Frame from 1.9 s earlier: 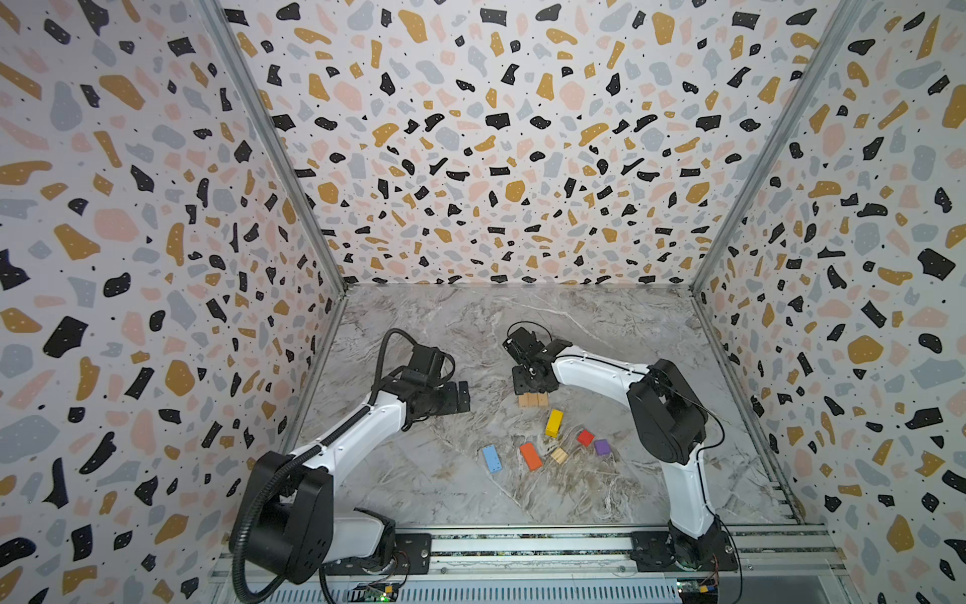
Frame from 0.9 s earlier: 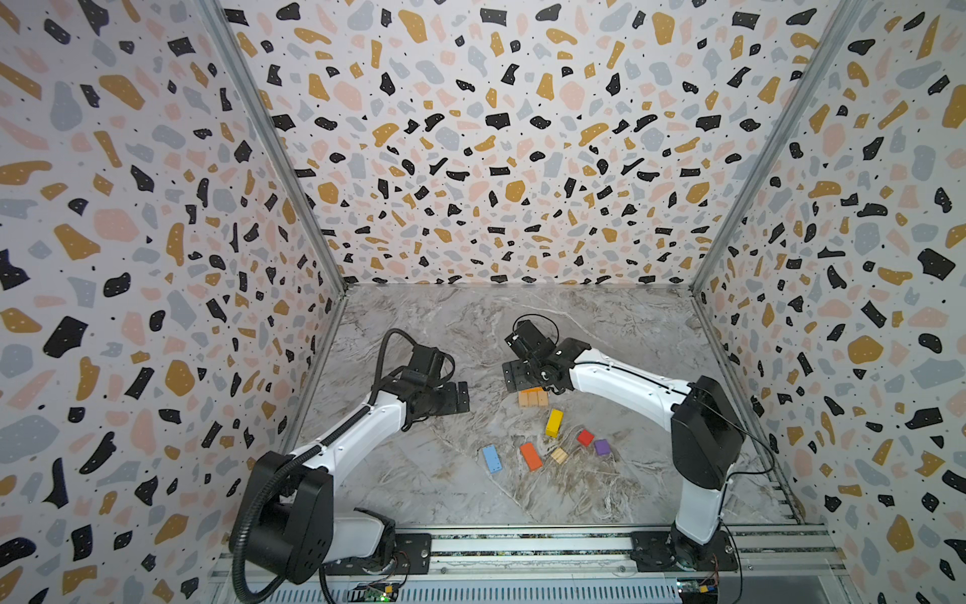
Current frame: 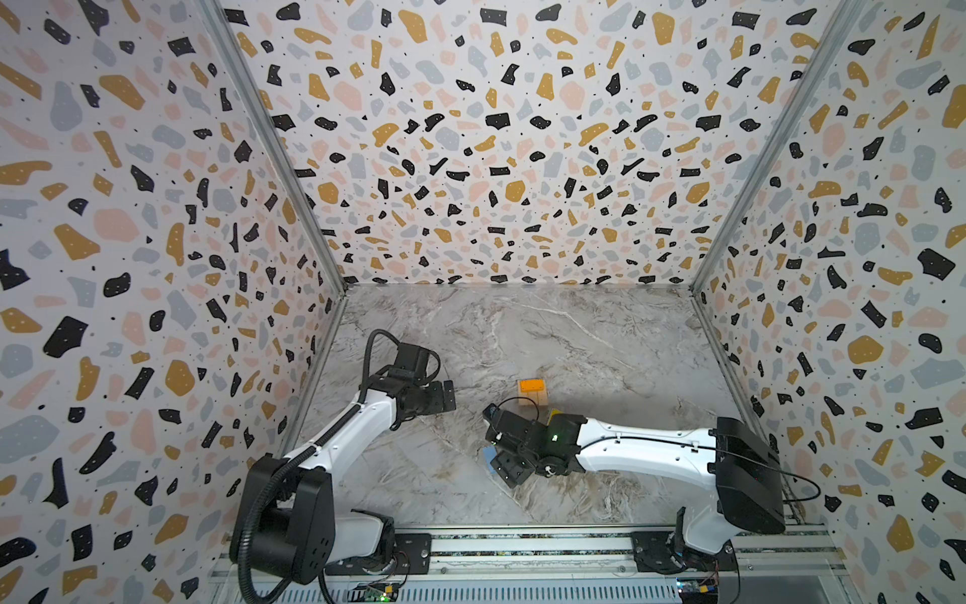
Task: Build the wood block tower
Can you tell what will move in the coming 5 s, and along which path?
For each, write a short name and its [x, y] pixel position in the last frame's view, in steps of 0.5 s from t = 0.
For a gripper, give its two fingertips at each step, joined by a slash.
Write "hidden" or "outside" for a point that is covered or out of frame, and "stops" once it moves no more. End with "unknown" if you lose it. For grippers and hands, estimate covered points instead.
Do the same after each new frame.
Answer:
robot's right gripper: [500, 467]/[524, 442] [487, 486]/[508, 465] [489, 468]/[511, 451] [503, 459]/[525, 443] [500, 450]/[525, 435] [480, 444]/[508, 432] [484, 442]/[512, 432] [484, 442]/[511, 432] [486, 443]/[511, 435] [487, 446]/[511, 437] [496, 436]/[519, 429]

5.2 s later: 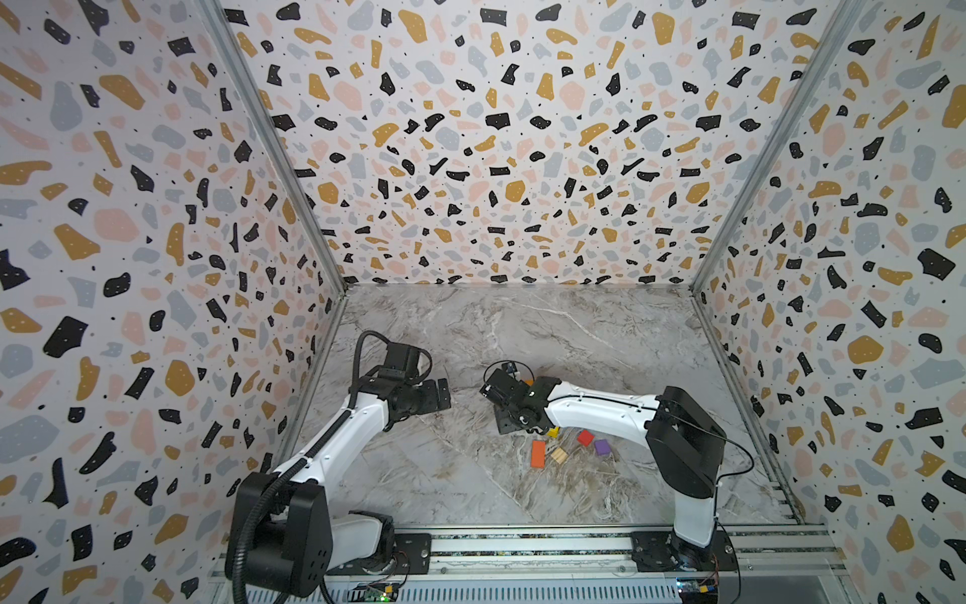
robot's left gripper: [412, 402]/[448, 394] [414, 400]/[450, 392] [415, 400]/[451, 391] [416, 400]/[451, 392] [416, 400]/[451, 392] [416, 400]/[451, 392] [416, 400]/[451, 392] [418, 401]/[453, 393] [429, 397]/[462, 389] [462, 365]/[495, 364] [481, 355]/[513, 360]
robot's right gripper: [504, 418]/[527, 412] [518, 388]/[541, 385] [520, 391]/[542, 388] [522, 392]/[545, 390] [521, 393]/[543, 392] [521, 394]/[543, 392] [520, 394]/[545, 392] [520, 392]/[549, 389] [528, 385]/[563, 376] [551, 392]/[587, 384] [551, 401]/[586, 393]

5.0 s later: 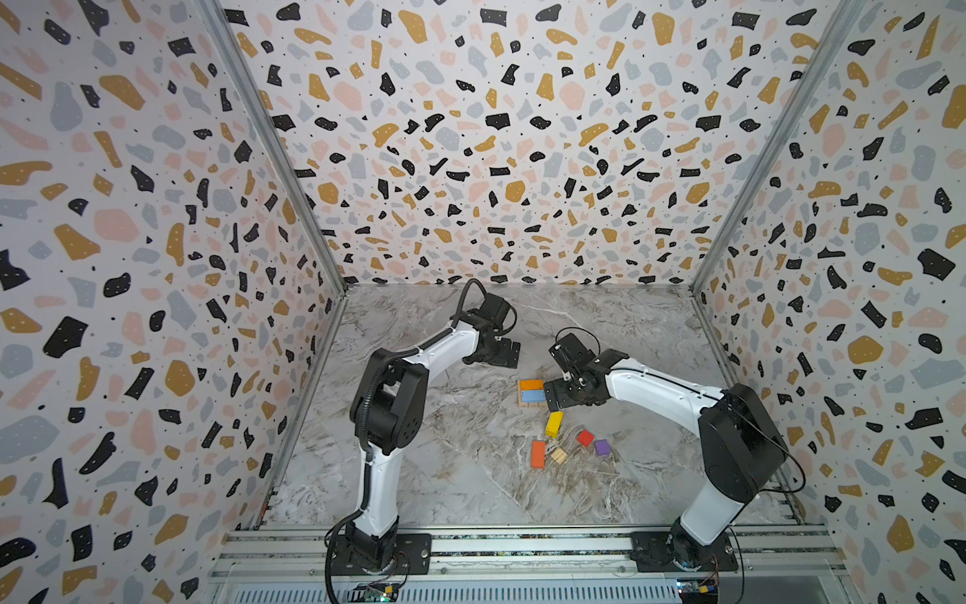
robot's left gripper: [481, 355]/[513, 360] [495, 362]/[526, 369] [498, 365]/[530, 373] [499, 366]/[530, 374] [500, 365]/[532, 373] [502, 367]/[533, 375] [503, 368]/[535, 376] [503, 365]/[534, 374] [504, 352]/[536, 361] [493, 349]/[527, 356] [474, 370]/[510, 375]

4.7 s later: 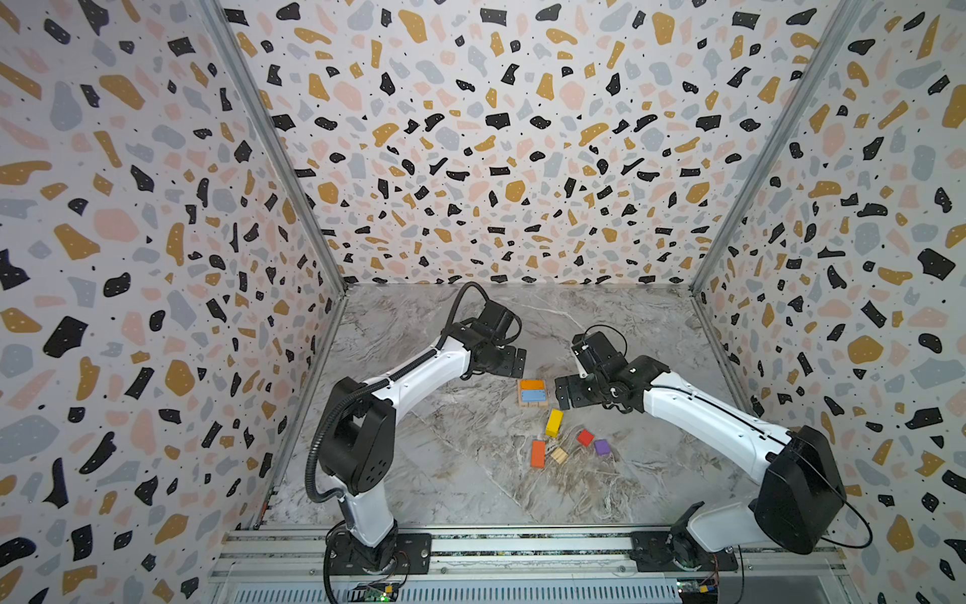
yellow block: [554, 423] [554, 423] [554, 423] [554, 423] [554, 423] [554, 423] [554, 423] [554, 424] [554, 426] [554, 416] [551, 393]
robot's left gripper: [485, 360]/[520, 365] [468, 376]/[504, 381] [454, 393]/[490, 397] stops
robot's right gripper: [557, 395]/[594, 388] [558, 415]/[588, 407] [555, 420]/[575, 416] [549, 421]/[567, 421] [544, 417]/[559, 417] [545, 416]/[562, 417] [544, 413]/[562, 415] [545, 416]/[561, 420] [548, 422]/[559, 424] [551, 417]/[562, 418] [544, 389]/[555, 387]

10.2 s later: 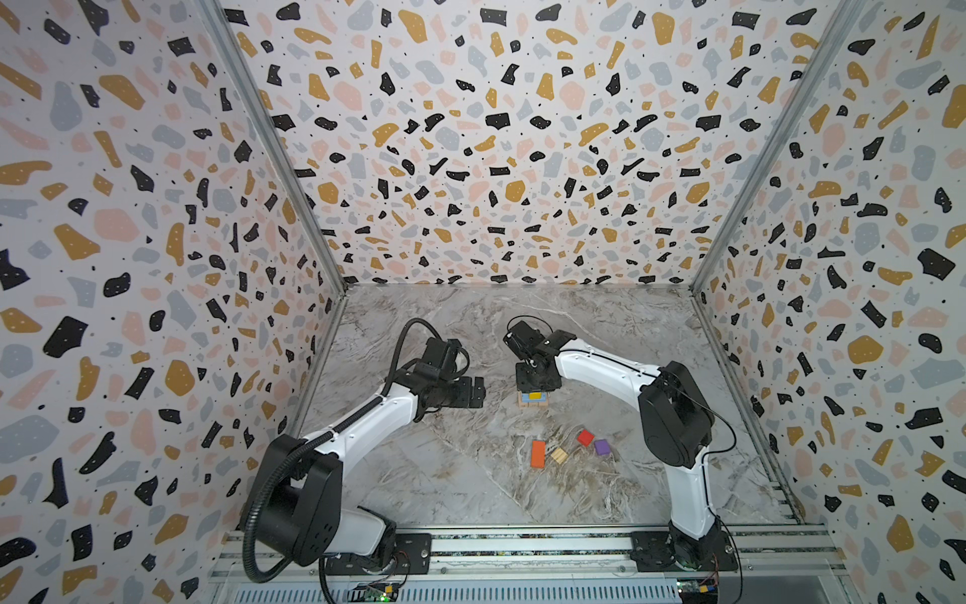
robot's right gripper: [527, 385]/[539, 385] [528, 385]/[541, 384] [528, 384]/[541, 383] [519, 366]/[555, 363] [522, 372]/[556, 367] [526, 380]/[547, 376] [525, 384]/[545, 381] [528, 388]/[544, 385] [527, 383]/[542, 381] stops

